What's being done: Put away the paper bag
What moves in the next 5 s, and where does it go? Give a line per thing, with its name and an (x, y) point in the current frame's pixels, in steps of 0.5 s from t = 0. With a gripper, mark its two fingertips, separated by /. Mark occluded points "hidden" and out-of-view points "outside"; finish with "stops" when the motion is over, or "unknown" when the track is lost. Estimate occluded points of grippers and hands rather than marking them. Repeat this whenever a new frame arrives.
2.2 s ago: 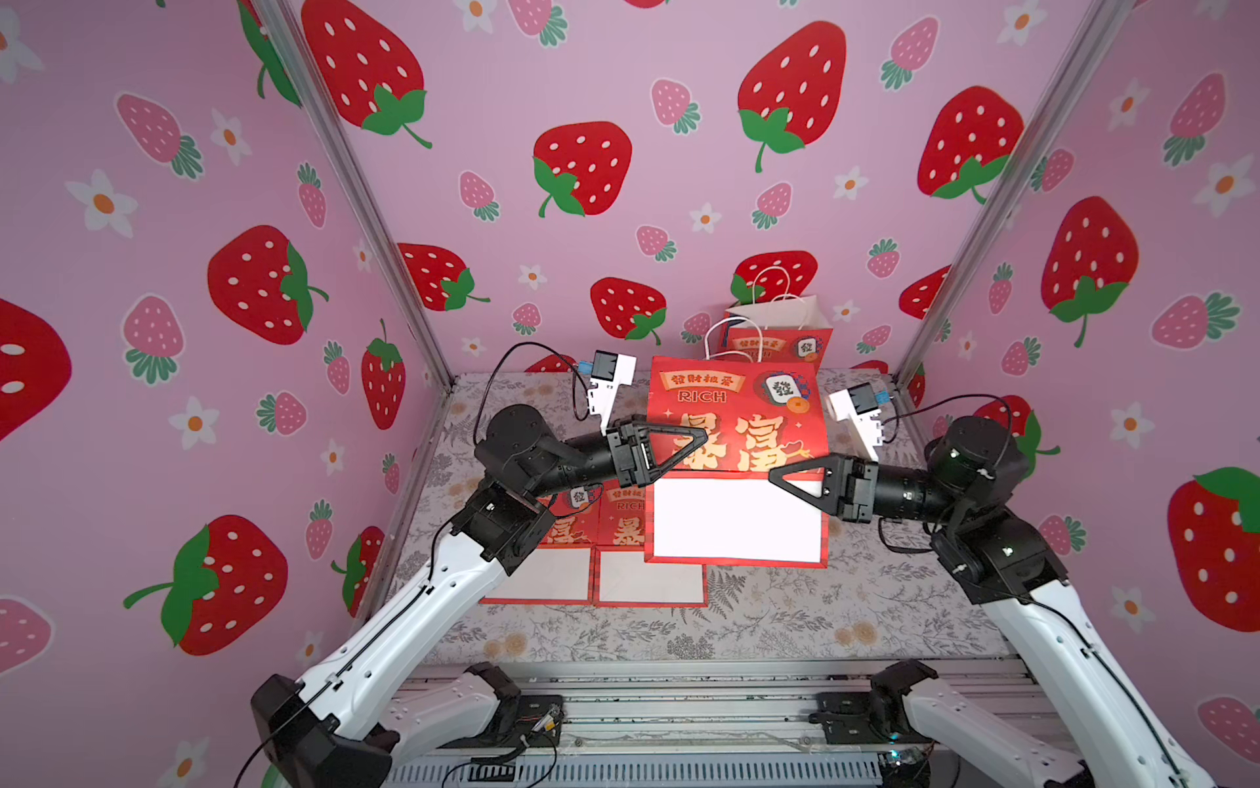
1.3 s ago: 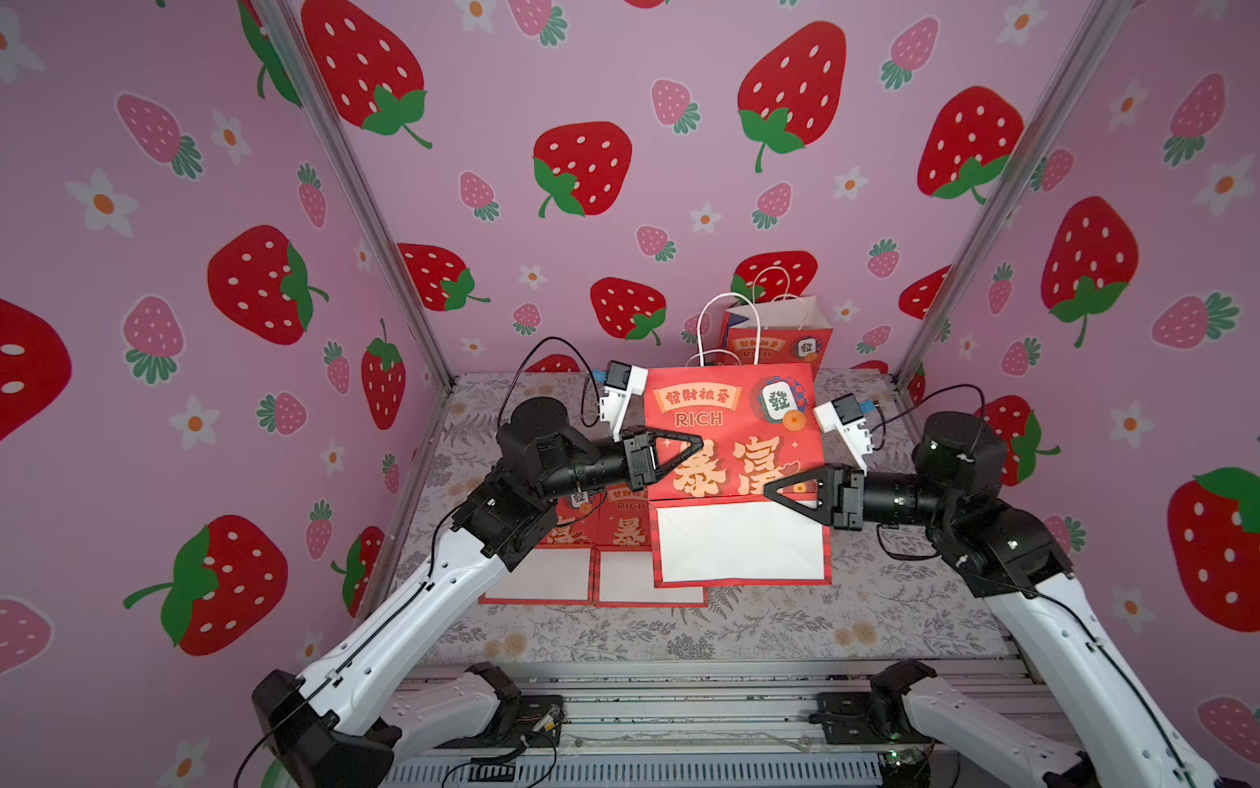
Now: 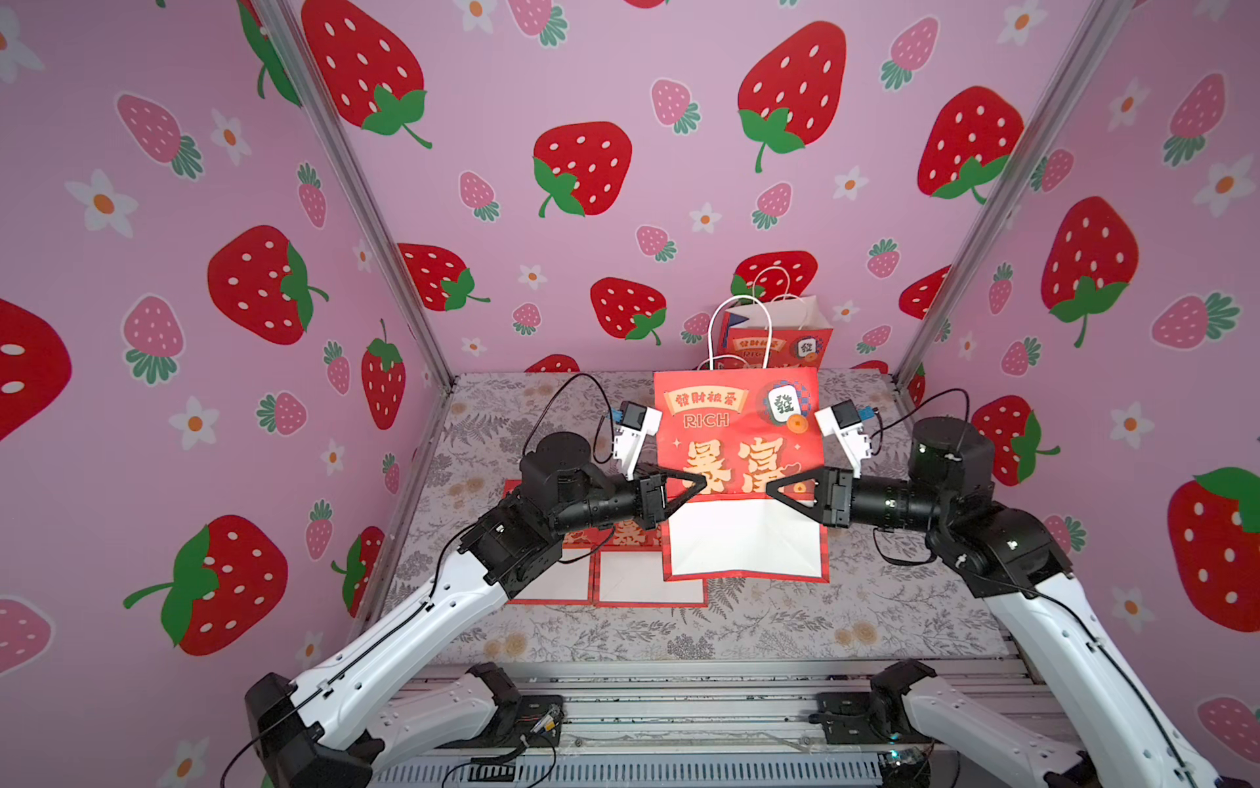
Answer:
folded red paper bag with white base: (740, 471) (756, 470) (749, 478) (743, 500) (754, 521) (769, 529) (768, 536) stops
left gripper: (707, 481)/(705, 477) (717, 494)/(715, 492) (718, 505)/(717, 507) (727, 523)/(726, 526) (739, 538)/(737, 541) (747, 545)/(745, 547) (749, 546)/(745, 544) (743, 546)/(740, 529) (724, 543)/(729, 511) (698, 550)/(705, 510) (668, 565)/(674, 520)
right gripper: (764, 487)/(768, 489) (777, 487)/(781, 489) (799, 486)/(824, 483) (837, 480)/(881, 481) (858, 476)/(907, 484) (854, 480)/(904, 487) (853, 484)/(902, 491) (840, 491)/(884, 494) (814, 502)/(846, 493) (796, 513)/(822, 496) (784, 524)/(806, 503)

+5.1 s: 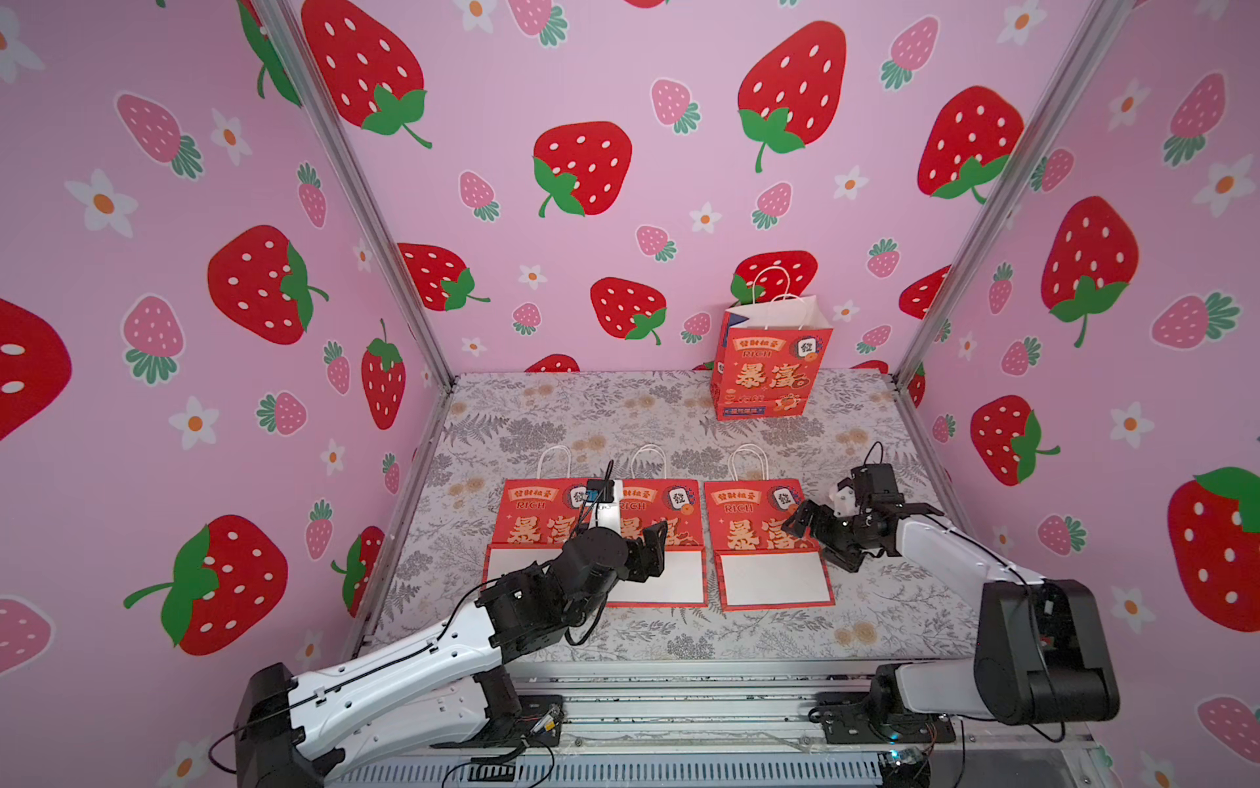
red paper bag with white handles: (770, 361) (770, 361) (770, 361) (770, 361) (770, 361) (770, 361) (770, 361) (763, 362) (749, 364) (735, 361) (731, 354)
left gripper: (661, 567)/(667, 522) (661, 567)/(669, 522) (660, 569)/(667, 523) (659, 569)/(665, 524) (659, 538)/(664, 495) (659, 486)/(662, 446) (658, 431)/(658, 393) (658, 403)/(659, 366) (664, 410)/(669, 374) stops
right gripper: (782, 526)/(803, 504) (771, 526)/(795, 503) (782, 519)/(804, 497) (780, 513)/(804, 491) (790, 469)/(812, 459) (813, 400)/(829, 409) (833, 333)/(845, 359) (815, 325)/(827, 347) (783, 345)/(795, 361) (766, 347)/(776, 361) (771, 347)/(777, 356)

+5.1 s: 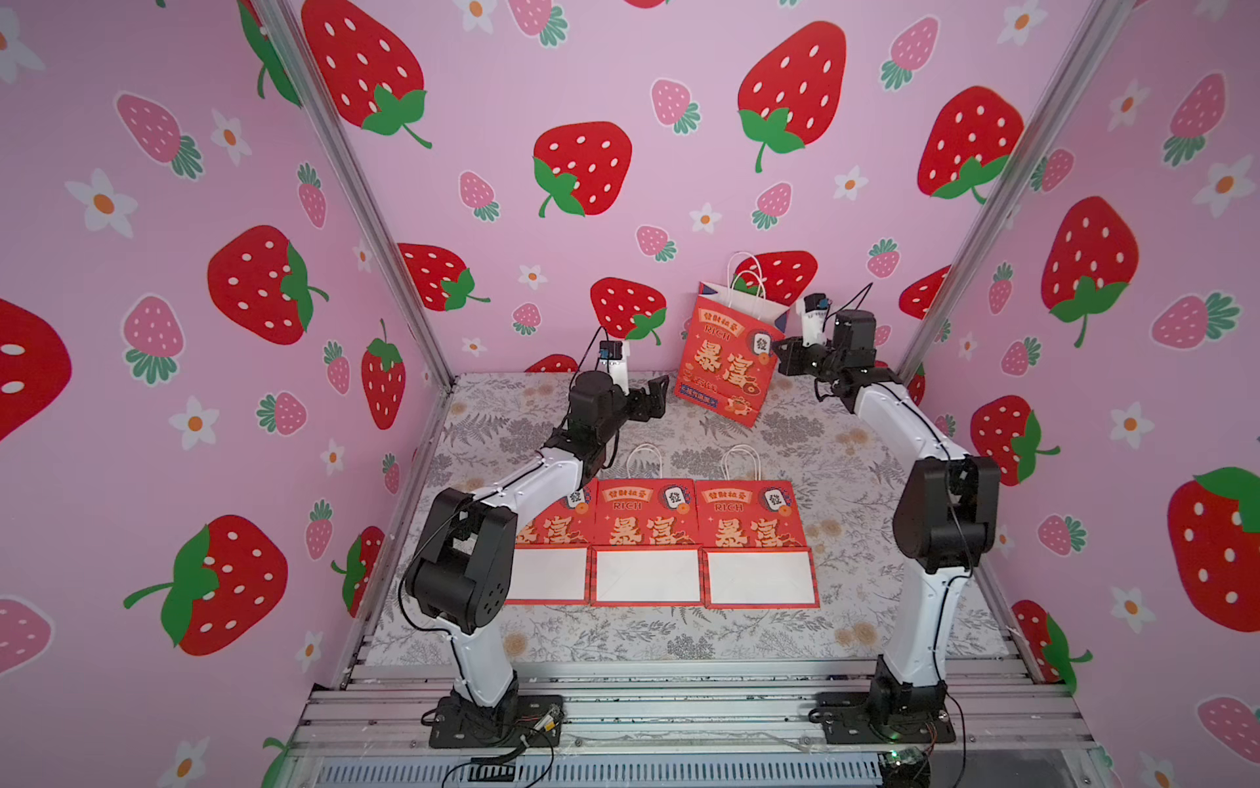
red paper bag with white handles: (730, 353) (742, 339) (736, 347) (730, 419) (715, 473) (703, 483) (709, 494) (703, 475) (697, 463) (693, 447) (690, 449)
left gripper: (664, 410)/(669, 374) (636, 415)/(645, 373) (602, 479)/(616, 433) (614, 459)/(610, 441) (624, 451)/(610, 447) (646, 457)/(632, 447) (652, 459)/(648, 459) (642, 459)/(640, 459) (636, 449)/(634, 449) (629, 428)/(627, 428) (629, 415)/(627, 415)
right gripper: (772, 347)/(778, 355) (775, 325)/(781, 332) (774, 325)/(778, 329) (759, 385)/(763, 388) (756, 433)/(760, 433) (762, 447)/(766, 447) (766, 449)/(770, 449) (768, 449)/(784, 441) (790, 475)/(819, 467) (761, 489)/(780, 471) (755, 493)/(768, 470)

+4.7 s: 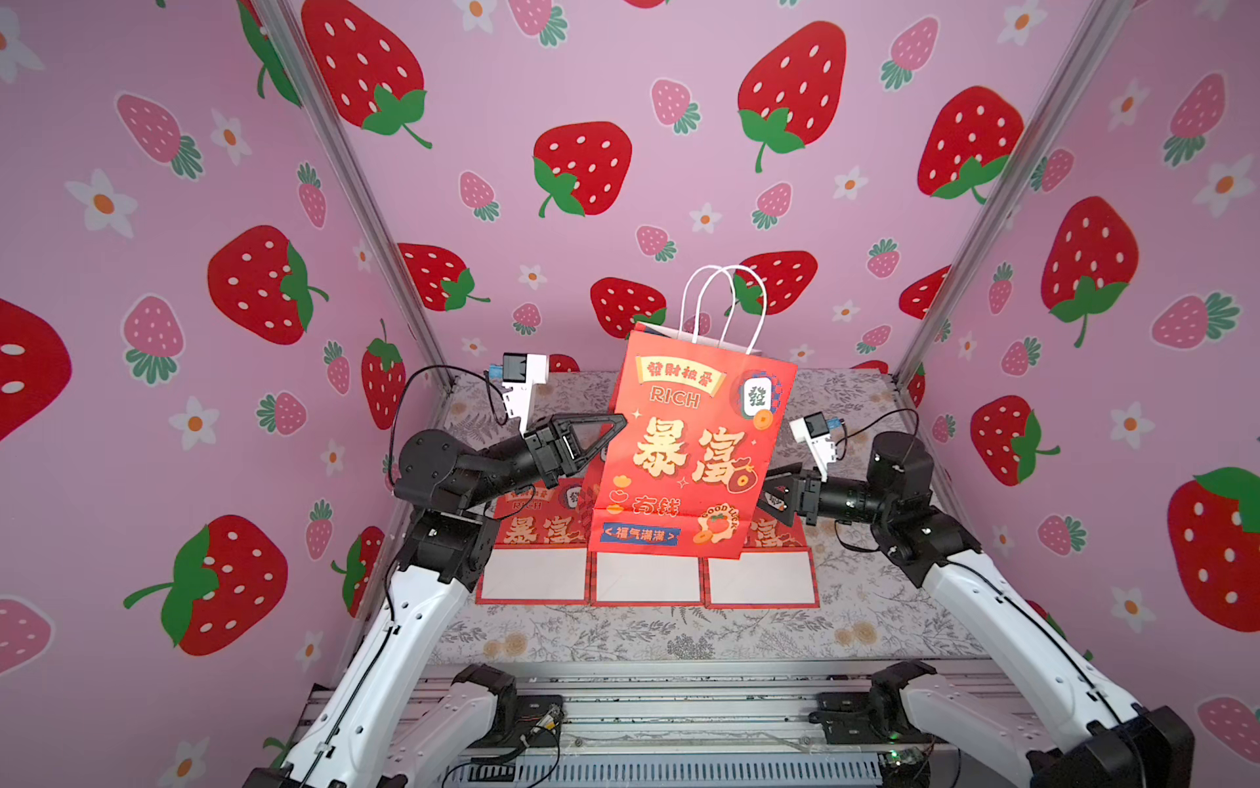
red paper bag with white handles: (691, 441) (690, 456) (696, 480) (695, 493) (688, 496) (677, 493) (676, 496) (677, 501) (709, 475) (742, 483) (750, 491)
left gripper: (626, 420)/(624, 420) (631, 415)/(629, 415) (631, 422)/(629, 422) (629, 430)/(627, 430) (625, 437)/(624, 437) (618, 441)/(616, 441) (613, 448)/(611, 448) (610, 456)/(608, 456) (618, 442)/(603, 433) (629, 457)/(606, 440) (639, 482)/(622, 464)
right gripper: (750, 494)/(764, 473) (759, 492)/(773, 468) (772, 494)/(790, 467) (770, 491)/(792, 469) (753, 481)/(774, 468) (719, 466)/(741, 464) (716, 457)/(732, 458) (719, 450)/(729, 452) (748, 420)/(753, 422) (774, 418)/(778, 420) (780, 423)/(784, 425)

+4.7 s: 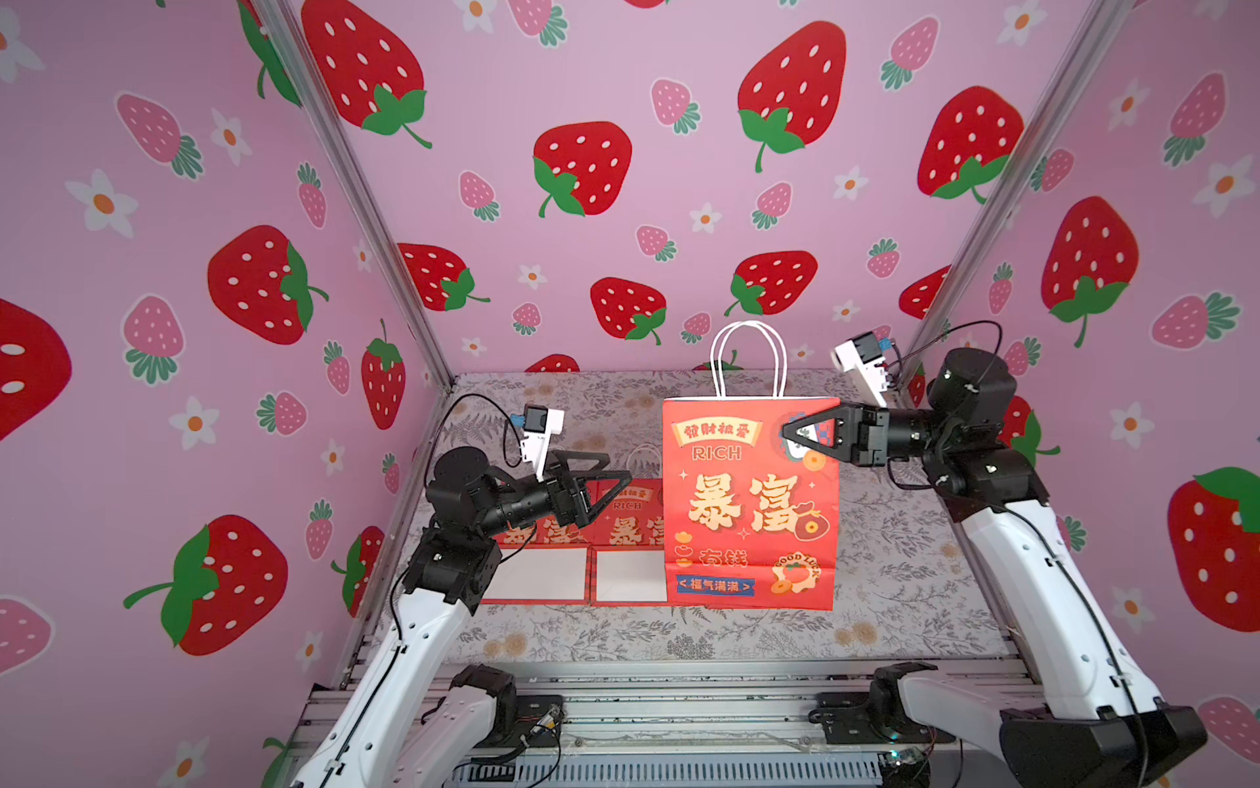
red paper bag with white handles: (750, 500) (749, 485) (749, 470) (747, 462) (747, 463) (743, 481) (726, 504) (708, 503) (702, 499) (696, 499) (695, 489)
left gripper: (632, 475)/(610, 457) (644, 487)/(630, 468) (656, 499)/(650, 479) (659, 503)/(657, 484) (647, 491)/(638, 468) (631, 469)/(615, 441) (637, 466)/(623, 442) (657, 468)/(645, 457) (661, 466)/(658, 466) (655, 464)/(652, 464) (650, 467)/(640, 460)
right gripper: (780, 429)/(784, 431) (780, 418)/(784, 420) (781, 407)/(785, 409) (780, 408)/(784, 410) (778, 420)/(782, 422) (771, 437)/(774, 439) (749, 455)/(753, 457) (729, 456)/(733, 458) (732, 460)/(742, 456) (742, 466)/(757, 457) (747, 457)/(756, 454)

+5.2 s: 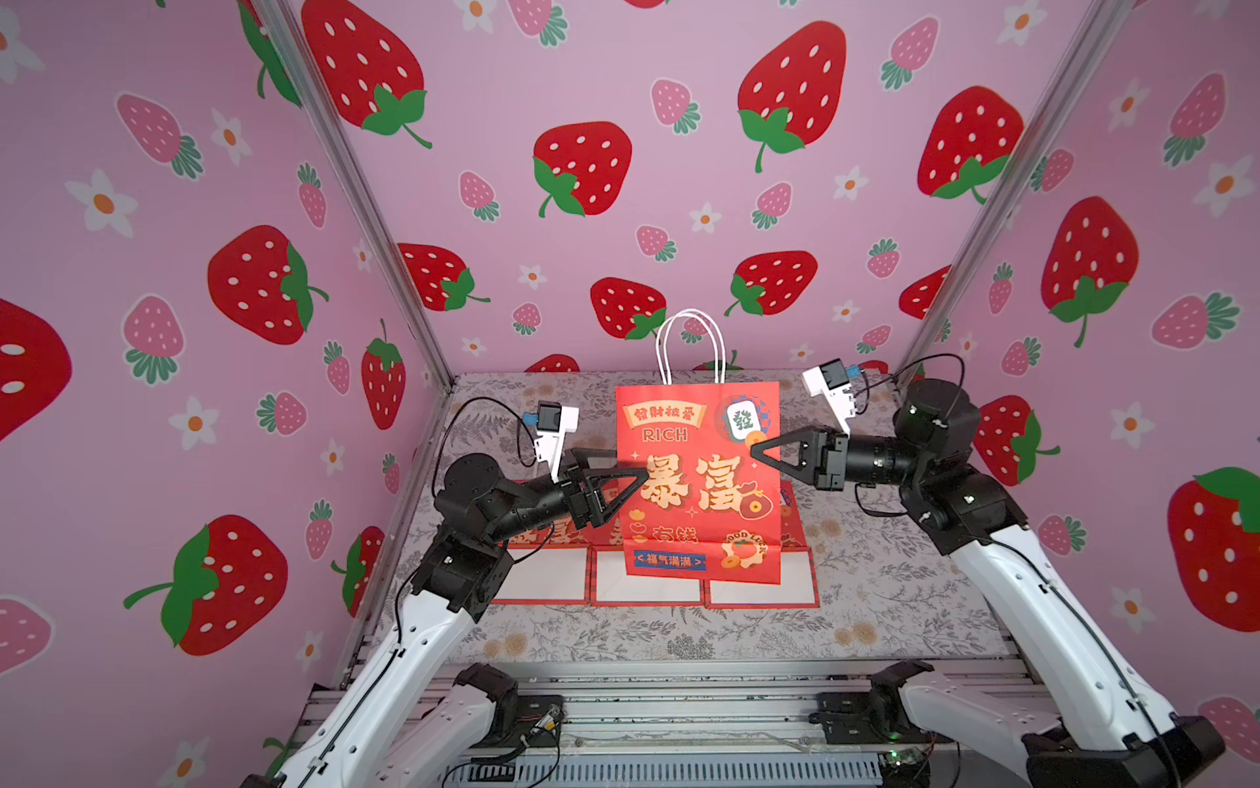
red paper bag with white handles: (699, 481) (703, 469) (710, 465) (711, 468) (713, 461) (711, 465) (709, 467) (709, 465) (718, 466) (731, 459) (721, 465)
right gripper: (748, 449)/(752, 451) (753, 440)/(757, 442) (762, 435)/(766, 437) (768, 435)/(772, 437) (766, 432)/(771, 432) (774, 462)/(790, 447) (752, 474)/(763, 467) stops

